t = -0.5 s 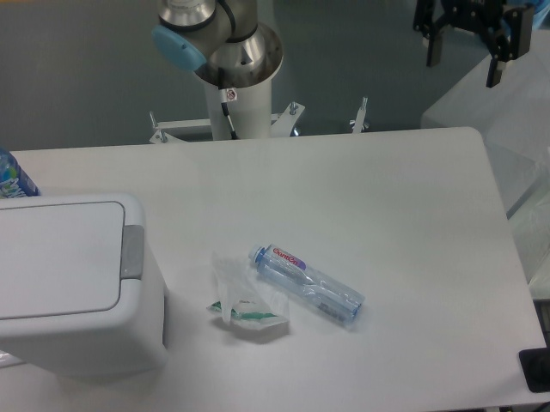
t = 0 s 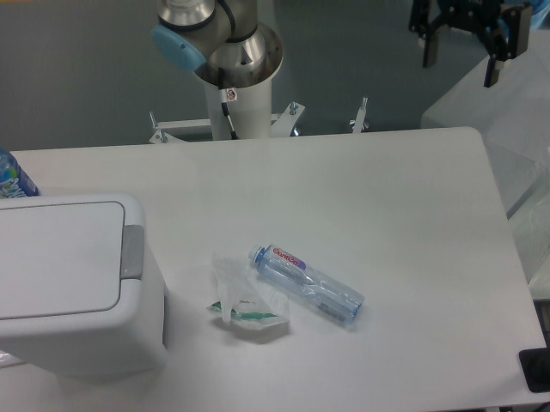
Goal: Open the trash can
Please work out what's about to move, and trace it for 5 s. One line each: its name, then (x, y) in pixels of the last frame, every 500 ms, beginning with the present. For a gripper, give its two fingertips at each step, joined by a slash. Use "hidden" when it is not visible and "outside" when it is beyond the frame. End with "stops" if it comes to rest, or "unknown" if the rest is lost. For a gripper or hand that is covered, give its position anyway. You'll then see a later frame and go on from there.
gripper: (494, 81)/(437, 63) (444, 125)/(374, 117) (358, 168)/(289, 162) (288, 206)/(219, 199) (231, 244)/(163, 231) (212, 256)/(145, 246) (206, 258)/(139, 248) (204, 263)/(137, 253) stops

